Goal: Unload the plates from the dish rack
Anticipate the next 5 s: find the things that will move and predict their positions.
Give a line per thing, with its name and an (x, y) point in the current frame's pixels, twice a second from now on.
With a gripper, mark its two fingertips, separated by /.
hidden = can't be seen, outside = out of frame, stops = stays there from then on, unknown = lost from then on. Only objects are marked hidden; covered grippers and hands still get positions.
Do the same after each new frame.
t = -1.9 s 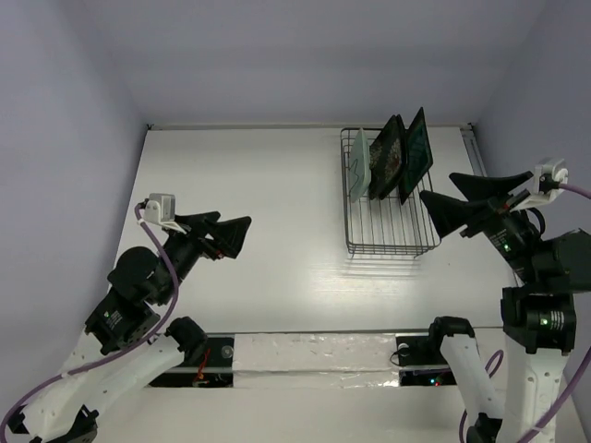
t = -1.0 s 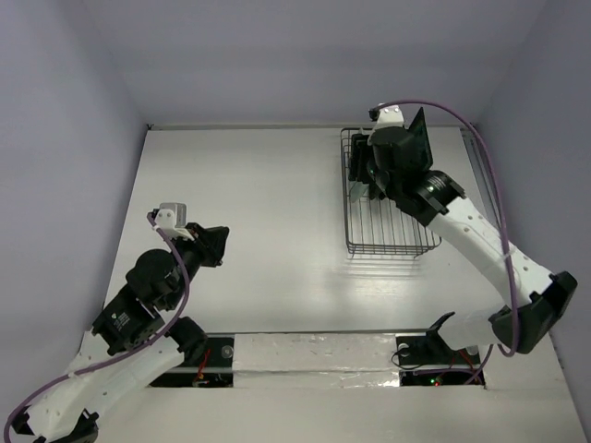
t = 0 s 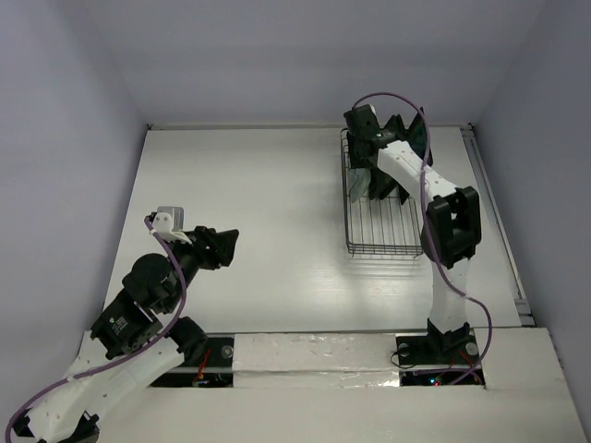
pale green rectangular plate: (358, 165) (364, 164) (374, 146) (306, 128) (227, 166) (217, 185) (215, 196) (219, 198) stops
left gripper: (238, 231)/(206, 228) (239, 231)/(206, 228) (238, 231)/(205, 228) (235, 232)/(202, 230) (223, 230)/(190, 232) (222, 230)/(188, 233) (222, 230)/(188, 233) (223, 230)/(189, 233) (251, 221)/(220, 219) (286, 205)/(265, 199) (296, 200)/(280, 189)
right gripper: (353, 167)/(371, 166) (359, 164)/(368, 163) (372, 146)/(376, 145) (316, 132)/(320, 136) (238, 167)/(240, 171) (226, 186)/(229, 189) (218, 191)/(231, 197) (227, 185)/(243, 190) (325, 162)/(344, 165) (377, 154)/(397, 155) (380, 152)/(400, 151)

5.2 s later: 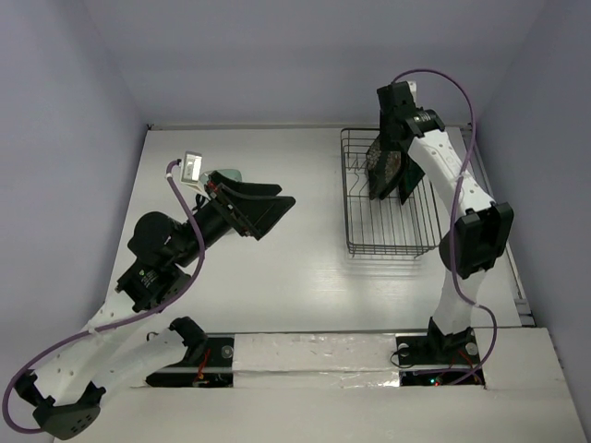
black floral square plate: (383, 157) (383, 157) (383, 157) (386, 152) (387, 136) (330, 142) (286, 185) (282, 202) (281, 207) stops
left gripper: (295, 199)/(281, 188) (295, 197)/(282, 186) (286, 200)/(270, 189) (244, 209)/(221, 201) (244, 218)/(210, 217) (232, 224)/(197, 223) (219, 227)/(185, 230) (222, 226)/(188, 229) (223, 226)/(189, 228) (220, 227)/(185, 229) (214, 227)/(180, 229)
right gripper: (380, 150)/(401, 150) (378, 152)/(396, 151) (385, 152)/(391, 152) (391, 149)/(395, 149) (400, 139)/(405, 140) (356, 146)/(360, 150) (309, 183)/(313, 187) (304, 202)/(308, 206) (302, 211)/(307, 215) (322, 191)/(333, 198) (378, 144)/(397, 147)

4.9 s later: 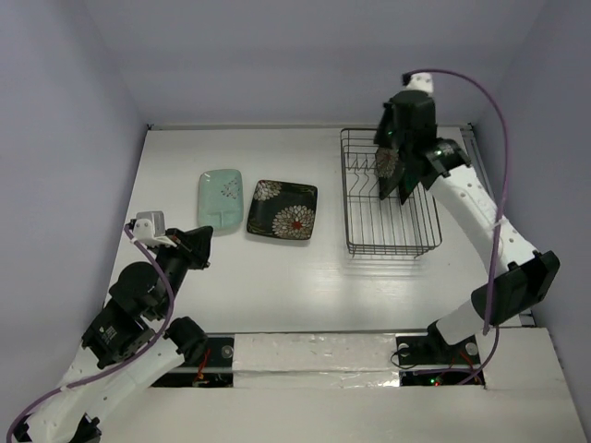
black floral square plate: (391, 157) (391, 157) (392, 158) (357, 146) (321, 147) (280, 175) (280, 192) (282, 203) (282, 210) stops
right gripper: (375, 142)/(394, 146) (389, 150)/(408, 150) (393, 154)/(398, 154) (370, 158)/(374, 160) (340, 169)/(343, 172) (298, 193)/(302, 197) (296, 205)/(300, 209) (300, 214)/(304, 218) (297, 216)/(303, 222) (304, 205)/(318, 215) (333, 167)/(347, 184)

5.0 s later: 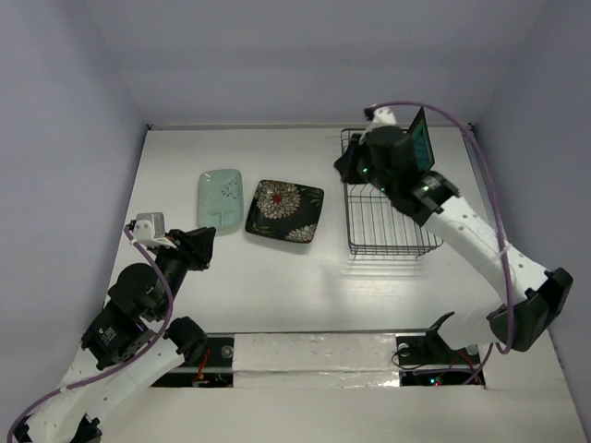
teal square plate with brown rim: (415, 155) (415, 155) (415, 156) (415, 158) (433, 136) (369, 140) (285, 184) (279, 191) (282, 199) stops
left gripper: (215, 228)/(180, 231) (219, 227)/(185, 228) (223, 228)/(189, 228) (223, 228)/(189, 228) (223, 228)/(189, 228) (223, 227)/(188, 228) (223, 227)/(188, 228) (223, 227)/(188, 228) (223, 227)/(188, 228) (224, 227)/(190, 228) (231, 227)/(197, 228)
right gripper: (335, 165)/(349, 182) (410, 136)/(430, 139) (413, 140)/(428, 141) (418, 145)/(425, 146) (437, 133)/(441, 135) (388, 155)/(392, 159) (306, 189)/(309, 193) (298, 197)/(302, 202) (300, 204)/(305, 212) (294, 201)/(307, 217) (292, 202)/(309, 210)

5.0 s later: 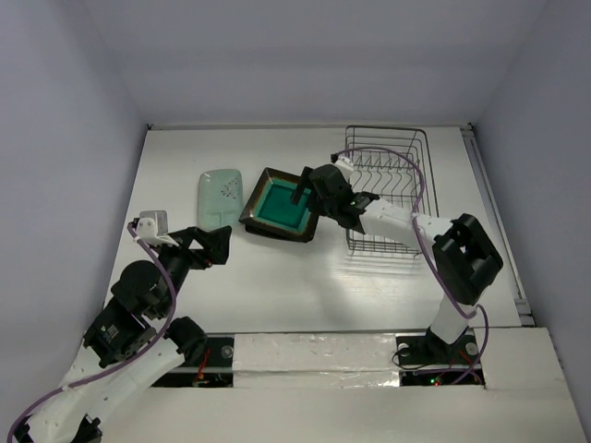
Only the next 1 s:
left gripper: (231, 227)/(197, 228) (230, 226)/(196, 226) (225, 217)/(190, 218)
right gripper: (292, 202)/(308, 210) (321, 184)/(331, 199) (393, 182)/(419, 185)

